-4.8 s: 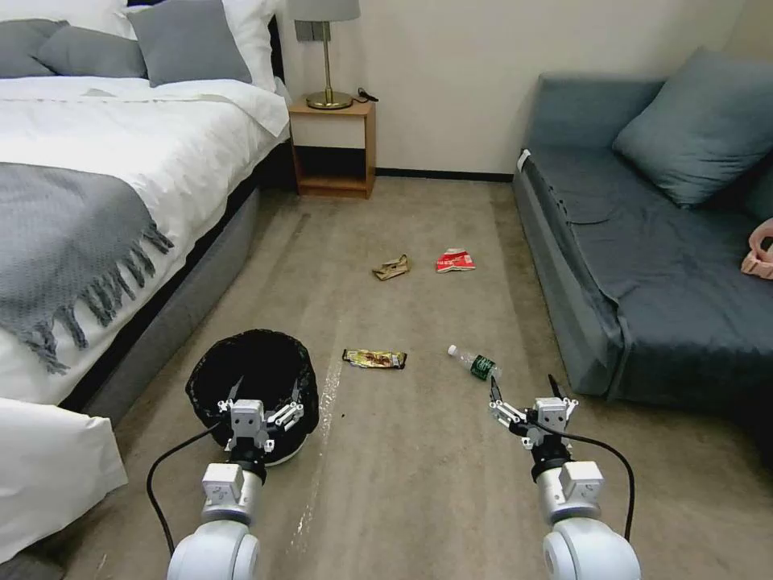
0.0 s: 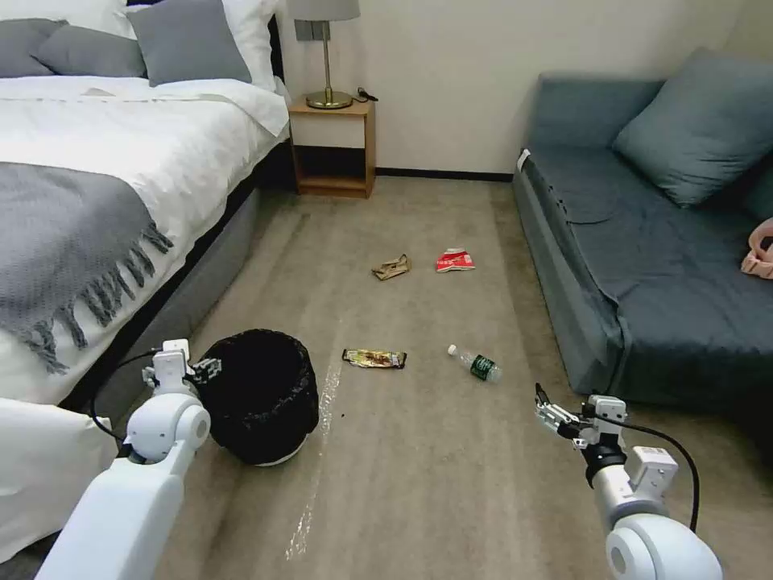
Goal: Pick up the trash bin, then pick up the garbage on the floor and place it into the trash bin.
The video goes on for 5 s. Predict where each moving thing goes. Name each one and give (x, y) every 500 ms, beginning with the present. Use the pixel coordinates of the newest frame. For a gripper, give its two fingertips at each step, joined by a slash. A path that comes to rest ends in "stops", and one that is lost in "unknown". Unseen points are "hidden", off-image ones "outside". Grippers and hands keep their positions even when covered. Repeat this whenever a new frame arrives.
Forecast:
trash bin with black liner: (254, 395) (254, 395) (254, 395) (255, 396) (255, 397) (253, 400) (244, 404) (230, 407) (227, 389) (227, 381) (230, 381)
robot's left gripper: (161, 367)/(212, 360) (168, 376)/(217, 370) (171, 386)/(220, 381) (179, 394)/(218, 389) (191, 393)/(202, 392) (188, 389)/(194, 389) (184, 386)/(187, 385) (174, 377)/(177, 377) (171, 357)/(174, 357) (172, 346)/(175, 346) (177, 350)/(180, 350)
robot's right gripper: (595, 394)/(539, 388) (595, 395)/(539, 389) (591, 394)/(535, 389) (586, 396)/(530, 391) (575, 397)/(520, 394) (569, 399)/(515, 396) (559, 397)/(506, 394) (556, 397)/(504, 394) (555, 395)/(502, 391) stops

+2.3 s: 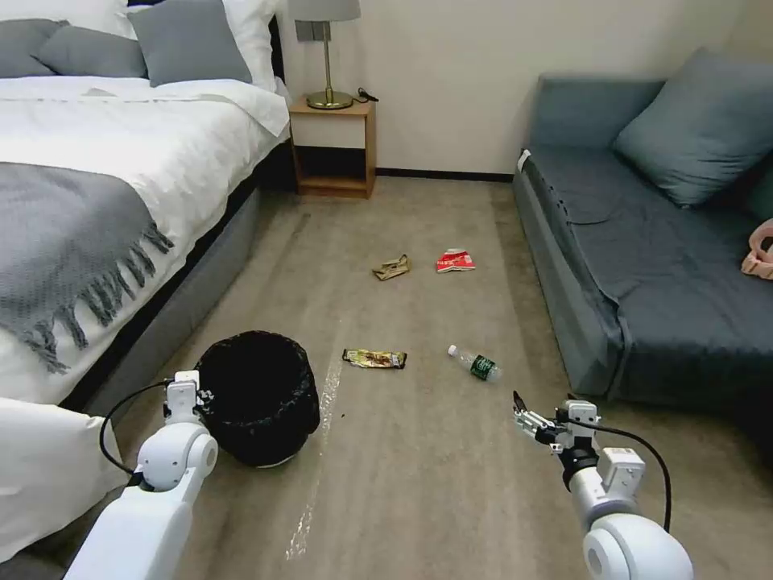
trash bin with black liner: (256, 398) (248, 403) (235, 406) (228, 396) (226, 381) (228, 380) (231, 382) (234, 383) stops
yellow snack wrapper: (374, 359) (374, 359) (374, 359) (374, 359) (374, 359) (374, 359) (374, 359) (374, 359) (374, 360) (373, 368) (373, 383)
clear plastic bottle with green label: (476, 364) (476, 364) (476, 364) (476, 364) (476, 364) (476, 364) (476, 364) (476, 364) (476, 365) (478, 374) (481, 390)
robot's left gripper: (191, 393)/(199, 392) (187, 386)/(192, 386) (176, 382)/(179, 382) (172, 365)/(175, 365) (172, 348)/(175, 348) (174, 348)/(177, 348) (179, 352)/(182, 352) (181, 352)/(184, 352) stops
robot's right gripper: (571, 399)/(517, 396) (563, 398)/(509, 396) (555, 396)/(502, 394) stops

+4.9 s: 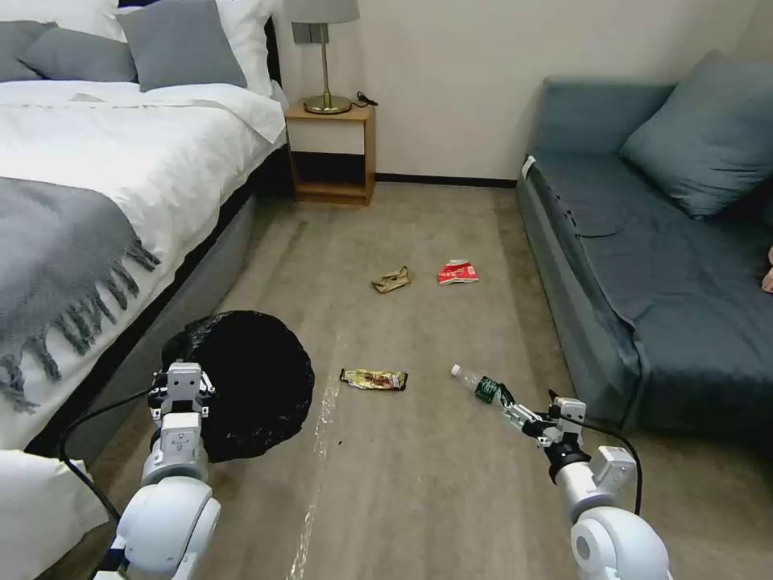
trash bin with black liner: (237, 385) (238, 385) (239, 384) (242, 384) (244, 386) (250, 377) (242, 376) (236, 378) (227, 388) stops
yellow snack wrapper: (373, 379) (372, 399) (370, 420) (371, 446) (369, 474) (368, 491) stops
clear plastic bottle with green label: (481, 385) (484, 406) (489, 429) (496, 456) (502, 486) (507, 503) (507, 506) hidden hidden hidden hidden
robot's right gripper: (551, 394)/(503, 388) (550, 396)/(502, 390) (550, 398)/(502, 391) (549, 399)/(502, 393) (544, 399)/(497, 394) (532, 394)/(486, 396) (469, 393)/(433, 416) (405, 448)/(377, 483) (392, 475)/(365, 513) (399, 479)/(372, 515) (401, 477)/(375, 512)

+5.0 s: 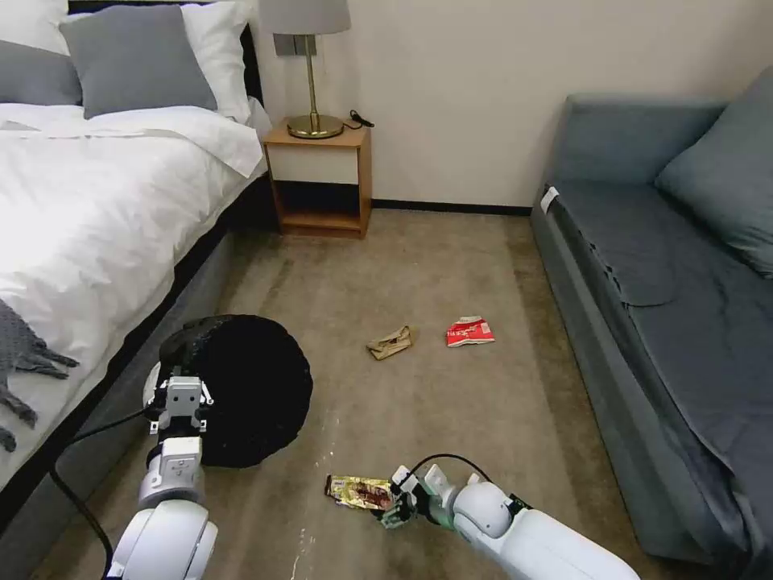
trash bin with black liner: (231, 390) (227, 392) (225, 390) (223, 395) (223, 401) (223, 407) (240, 399) (256, 392) (260, 393) (260, 396) (260, 399)
yellow snack wrapper: (368, 494) (368, 494) (368, 488) (371, 491) (375, 449) (356, 342) (301, 336) (247, 330) (238, 346) (241, 367) (245, 388)
robot's left gripper: (184, 361)/(187, 361) (182, 363)/(184, 363) (179, 362)/(182, 362) (177, 366)/(180, 366) (178, 372)/(181, 372) (173, 381)/(176, 381) (192, 374)/(195, 373) (205, 370)/(208, 370) (214, 368)/(217, 368) (214, 369)/(217, 368) (214, 375)/(217, 375)
robot's right gripper: (401, 477)/(375, 512) (400, 481)/(377, 513) (398, 489)/(389, 502) (397, 496)/(396, 496) (403, 451)/(403, 452) (385, 318)/(385, 318) (333, 265)/(333, 265) (271, 352)/(271, 352) (276, 378)/(276, 378) (305, 383)/(298, 386) (326, 373)/(298, 386)

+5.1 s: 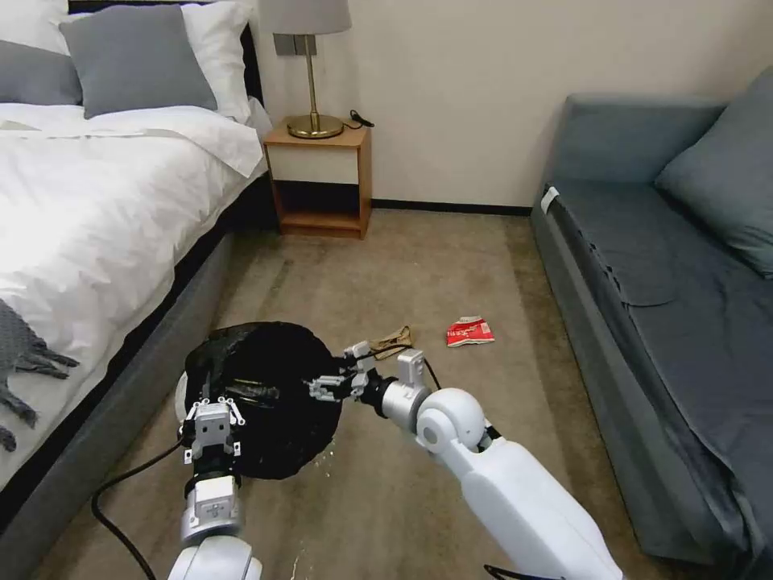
trash bin with black liner: (260, 400) (254, 403) (248, 405) (246, 410) (246, 414) (249, 421) (252, 425) (253, 427) (254, 429) stops
yellow snack wrapper: (245, 393) (239, 397) (233, 400) (232, 404) (233, 408) (236, 413) (238, 416) (240, 418) (241, 421) stops
clear plastic bottle with green label: hidden hidden (507, 506) (507, 506) (507, 506) (507, 506) (507, 506) (507, 506) (509, 504) (516, 501) (497, 423)
robot's left gripper: (213, 377)/(216, 377) (206, 383)/(210, 383) (194, 390)/(197, 389) (190, 390)/(193, 389) (190, 396)/(193, 396) (192, 402)/(195, 402) (195, 406)/(198, 405) (196, 407)/(199, 406) (195, 409)/(198, 408) (196, 411)/(199, 410) (199, 418)/(202, 418)
robot's right gripper: (330, 365)/(298, 380) (383, 298)/(346, 306) (464, 325)/(428, 332) (498, 402)/(458, 413) (522, 470)/(484, 491) (533, 489)/(496, 513) (533, 500)/(498, 525) (535, 498)/(502, 521) (525, 504)/(506, 517) (526, 505)/(519, 510) (518, 448)/(512, 452)

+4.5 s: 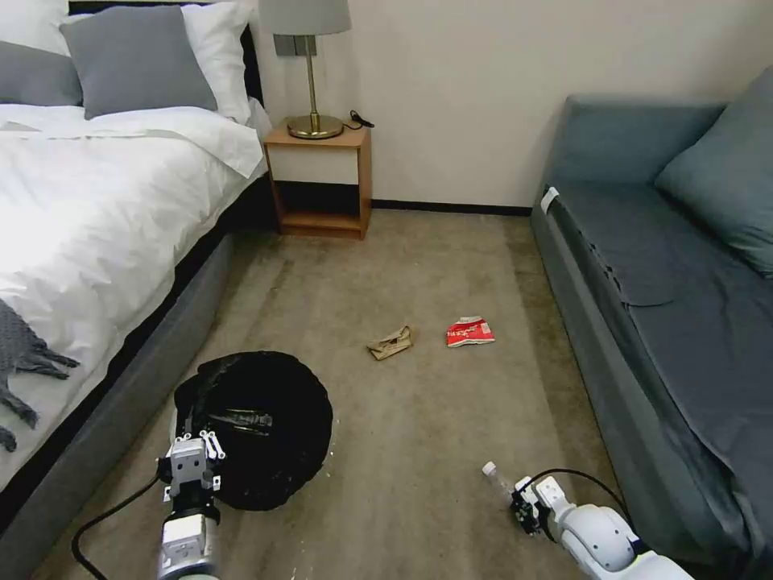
trash bin with black liner: (252, 430) (252, 433) (252, 436) (260, 429) (281, 425) (291, 419) (286, 416) (273, 414) (263, 418) (256, 419) (251, 423)
yellow snack wrapper: (239, 422) (239, 424) (239, 426) (246, 417) (269, 411) (277, 406) (271, 404) (258, 404) (248, 407) (242, 408) (237, 411)
clear plastic bottle with green label: (516, 501) (497, 423) (478, 345) (400, 311) (330, 362) (310, 401) (295, 410) (268, 419) (249, 415) (243, 415) (238, 418)
robot's left gripper: (196, 411)/(199, 410) (199, 418)/(202, 418) (194, 421)/(197, 420) (200, 412)/(203, 412) (220, 408)/(222, 408) (230, 403)/(233, 402) (225, 401)/(228, 400) (213, 408)/(216, 408) (198, 413)/(200, 412) (190, 412)/(193, 411) (187, 416)/(189, 415)
robot's right gripper: (526, 505)/(519, 510) (518, 448)/(512, 452) (485, 350)/(478, 352) (397, 321)/(389, 322) (325, 370)/(318, 373) (302, 417)/(294, 421) (307, 411)/(288, 420) (313, 394)/(272, 412) (384, 340)/(345, 345) (465, 353)/(425, 352) (490, 379)/(449, 374)

